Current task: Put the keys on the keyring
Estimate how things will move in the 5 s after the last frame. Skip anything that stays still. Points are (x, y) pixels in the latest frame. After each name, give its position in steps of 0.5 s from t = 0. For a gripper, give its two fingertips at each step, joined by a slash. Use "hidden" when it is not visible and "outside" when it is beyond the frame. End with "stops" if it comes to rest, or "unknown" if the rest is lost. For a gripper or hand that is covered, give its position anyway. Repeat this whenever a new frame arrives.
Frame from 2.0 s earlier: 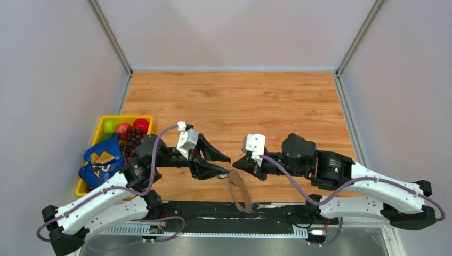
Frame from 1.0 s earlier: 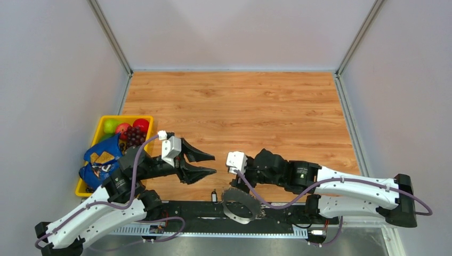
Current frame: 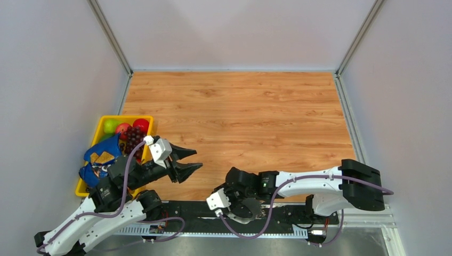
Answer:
large metal keyring: (242, 205) (242, 205) (242, 205) (242, 205) (242, 205) (241, 203) (215, 191) (225, 192) (222, 192) (217, 192) (225, 190)
robot's left gripper: (196, 151)/(202, 163) (194, 152)/(201, 163) (194, 152)/(200, 163) (193, 152)/(200, 164) (193, 152)/(200, 164) (194, 152)/(200, 164) (202, 159)/(205, 175) (215, 166)/(213, 185) (216, 171)/(212, 189) (216, 173)/(213, 187) (216, 177)/(215, 183)
robot's right gripper: (224, 200)/(220, 191) (223, 204)/(219, 197) (224, 205)/(220, 199) (221, 204)/(219, 200) (220, 201)/(220, 201) (221, 197)/(221, 197) (220, 186)/(220, 186) (218, 183)/(218, 183) (219, 185)/(219, 185) (216, 184)/(216, 184) (215, 182)/(215, 182)

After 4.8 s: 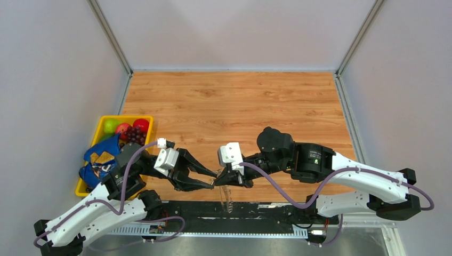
large metal keyring: (225, 190) (227, 189) (226, 184) (219, 182) (221, 178) (229, 168) (229, 166) (228, 167) (226, 168) stops
key with black tag: (213, 183) (214, 184) (217, 177) (215, 174) (217, 168) (223, 158) (225, 158) (223, 159) (221, 160) stops
robot's left gripper: (217, 176)/(214, 185) (216, 179)/(216, 179) (216, 175)/(216, 175) (215, 174)/(215, 174) (217, 168)/(217, 168) (218, 159)/(218, 170) (212, 149)/(213, 162) (215, 144)/(215, 159) (218, 145)/(217, 159) (220, 148)/(220, 160) (221, 149)/(221, 160)
robot's right gripper: (215, 183)/(215, 183) (217, 181)/(217, 181) (220, 173)/(220, 173) (218, 168)/(218, 168) (218, 161)/(218, 161) (222, 153)/(222, 153) (228, 150)/(228, 150) (227, 152)/(227, 152) (223, 153)/(223, 153) stops

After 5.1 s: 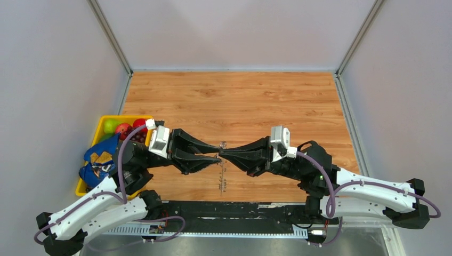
robot's left gripper: (222, 150)/(221, 158) (222, 152)/(222, 155) (222, 153)/(222, 156) (222, 152)/(222, 159) (222, 152)/(221, 162) (221, 150)/(220, 160) (221, 149)/(220, 159) (221, 149)/(220, 158) (222, 153)/(222, 153) (223, 154)/(223, 154) (218, 160)/(218, 160)
robot's right gripper: (219, 152)/(219, 152) (220, 152)/(220, 152) (220, 153)/(220, 153) (219, 153)/(219, 153) (220, 152)/(220, 152) (220, 152)/(220, 152) (220, 153)/(220, 153) (220, 153)/(220, 153) (220, 153)/(220, 153) (222, 154)/(222, 152) (238, 167)/(240, 152)

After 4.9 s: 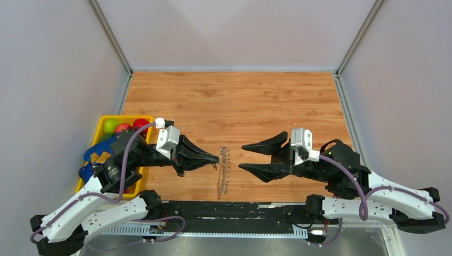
large metal keyring: (223, 173) (219, 178) (216, 181) (212, 182) (209, 182) (211, 182) (212, 181) (211, 178) (214, 179) (214, 176) (217, 174)
key with black tag: (215, 165) (209, 172) (205, 175) (203, 175) (202, 175) (202, 175) (202, 175) (204, 171) (205, 170) (209, 170) (211, 166)
robot's left gripper: (219, 159)/(219, 159) (214, 168)/(214, 168) (209, 171)/(209, 171) (207, 171)/(207, 171) (206, 171)/(206, 171) (206, 171)/(206, 171) (205, 170)/(205, 172) (205, 164)/(205, 175) (206, 166)/(206, 166) (210, 165)/(210, 165) (212, 162)/(212, 162)
robot's right gripper: (237, 164)/(240, 148) (227, 175)/(228, 164) (218, 171)/(219, 163) (214, 173)/(214, 166) (210, 174)/(211, 168) (207, 172)/(207, 168) (206, 169)/(206, 169) (208, 165)/(208, 165) (209, 165)/(209, 165) (211, 162)/(211, 162) (213, 157)/(213, 157)

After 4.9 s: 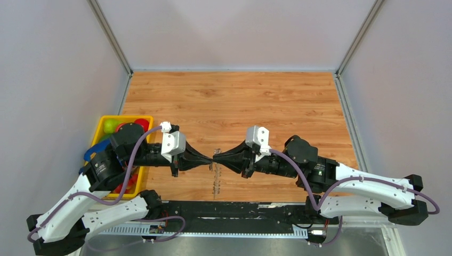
large metal keyring: (217, 174) (218, 173) (218, 173) (218, 173) (216, 173) (216, 174) (217, 175) (213, 180) stops
key with black tag: (210, 166) (212, 165) (213, 165) (212, 166) (212, 167) (211, 168) (210, 168) (206, 175) stops
robot's left gripper: (212, 162)/(212, 162) (213, 160)/(213, 166) (214, 160)/(214, 166) (214, 158)/(214, 165) (215, 161)/(215, 162) (217, 162)/(217, 162) (213, 163)/(213, 163) (208, 171)/(208, 171) stops
robot's right gripper: (213, 157)/(213, 157) (213, 155)/(213, 155) (213, 155)/(213, 155) (213, 156)/(213, 156) (213, 157)/(213, 157) (214, 158)/(214, 158) (223, 166)/(225, 154) (220, 173)/(221, 159) (213, 174)/(213, 163) (208, 174)/(208, 169) (208, 170)/(208, 170)

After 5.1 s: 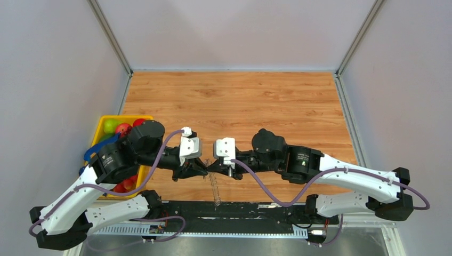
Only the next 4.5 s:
large metal keyring: (214, 185) (213, 178) (215, 173) (215, 172) (215, 171) (212, 170) (213, 174) (213, 175) (214, 175) (217, 176)
key with black tag: (205, 175) (207, 168) (211, 167) (211, 165) (208, 169) (207, 164) (207, 167) (208, 169) (209, 171) (211, 171)
robot's left gripper: (207, 171)/(207, 173) (207, 162)/(207, 170) (208, 163)/(208, 163) (208, 161)/(208, 161) (210, 161)/(210, 163) (207, 155)/(207, 169) (206, 154)/(207, 165) (210, 163)/(210, 164) (212, 164)/(212, 164) (214, 168)/(214, 168)
robot's right gripper: (208, 169)/(208, 169) (210, 165)/(210, 165) (211, 163)/(211, 163) (211, 160)/(211, 160) (209, 157)/(209, 157) (208, 157)/(208, 157) (208, 160)/(208, 160) (208, 161)/(208, 161) (214, 164)/(214, 160) (223, 168)/(225, 155)

